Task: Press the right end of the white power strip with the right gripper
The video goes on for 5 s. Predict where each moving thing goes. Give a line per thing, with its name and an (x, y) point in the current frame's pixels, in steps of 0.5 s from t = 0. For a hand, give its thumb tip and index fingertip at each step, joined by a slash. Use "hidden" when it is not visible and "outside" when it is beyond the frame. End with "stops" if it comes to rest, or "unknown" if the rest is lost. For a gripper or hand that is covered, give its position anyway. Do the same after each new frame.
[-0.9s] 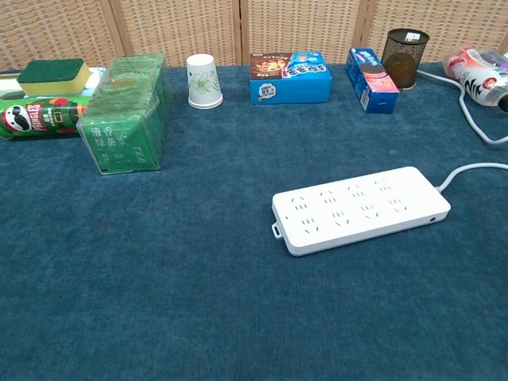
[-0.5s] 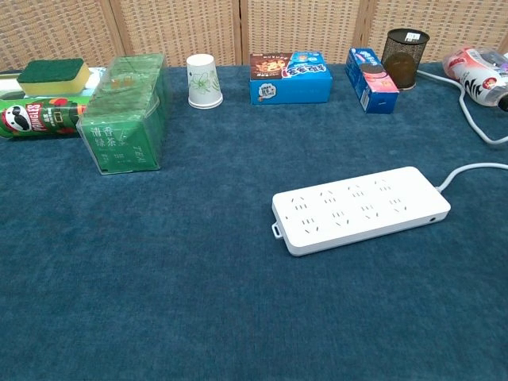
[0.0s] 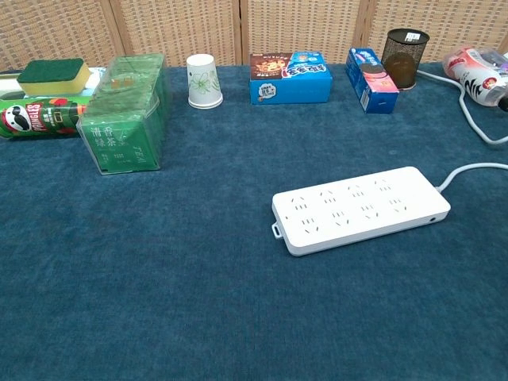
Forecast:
right robot hand: outside (475, 156)/(433, 149) (441, 180)/(408, 175) (439, 187)/(409, 185) (438, 191)/(410, 189) (438, 192)/(410, 192) (441, 191)/(413, 191) (441, 189)/(415, 191) (437, 190)/(415, 192) (452, 154)/(423, 150) (470, 118)/(432, 107)

